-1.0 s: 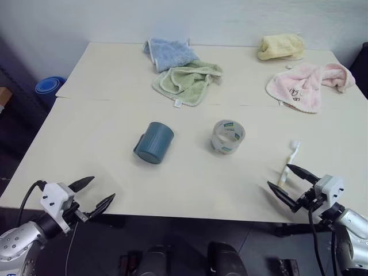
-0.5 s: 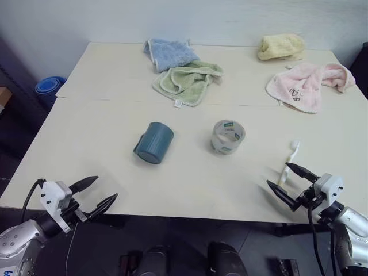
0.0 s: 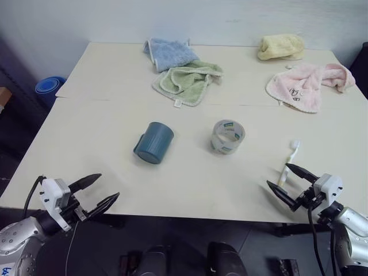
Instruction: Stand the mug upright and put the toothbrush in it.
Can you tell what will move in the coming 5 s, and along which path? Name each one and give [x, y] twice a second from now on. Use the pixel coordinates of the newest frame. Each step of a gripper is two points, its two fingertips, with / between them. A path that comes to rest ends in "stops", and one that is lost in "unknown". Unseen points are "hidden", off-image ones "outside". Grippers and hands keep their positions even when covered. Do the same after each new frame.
blue mug: [154, 143] [154, 143] [154, 143] [154, 143] [154, 143] [154, 143] [154, 143] [154, 143] [156, 142] [164, 142] [179, 141]
clear tape roll: [228, 137] [228, 137] [228, 137] [228, 137] [241, 132] [344, 145] [349, 148] [356, 156] [351, 151] [355, 155] [355, 155]
left gripper: [102, 174]/[120, 192] [99, 161]/[117, 178] [101, 150]/[118, 166] [141, 160]/[152, 186] [145, 159]/[156, 185] [142, 158]/[153, 183] [119, 163]/[133, 182] [91, 155]/[109, 162] [141, 142]/[141, 146] [156, 140]/[155, 146] [170, 136]/[169, 146]
right gripper: [266, 181]/[285, 163] [250, 173]/[265, 151] [233, 160]/[246, 135] [219, 159]/[222, 139] [232, 144]/[239, 135] [330, 148]/[342, 141] [327, 139]/[344, 120] [250, 168]/[262, 140] [236, 176]/[247, 147] [241, 177]/[253, 149] [250, 177]/[266, 151]

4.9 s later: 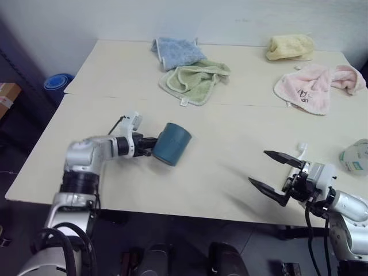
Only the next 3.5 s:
blue mug: [171, 144] [212, 130] [215, 145] [216, 148] stops
white toothbrush: [289, 164] [289, 164] [289, 164] [289, 164] [295, 166] [297, 169] [274, 147] [233, 73]
left gripper: [164, 141]/[162, 151] [197, 116]/[200, 125] [182, 123]/[194, 138] [140, 159]/[148, 183] [141, 165]/[148, 191] [146, 165]/[154, 194] [147, 163]/[156, 192] [147, 153]/[159, 179]
right gripper: [248, 177]/[263, 151] [256, 177]/[275, 152] [267, 177]/[287, 152] [313, 194]/[338, 179] [293, 176]/[316, 170] [288, 166]/[298, 163] [265, 143]/[270, 140] [228, 78]/[237, 73]

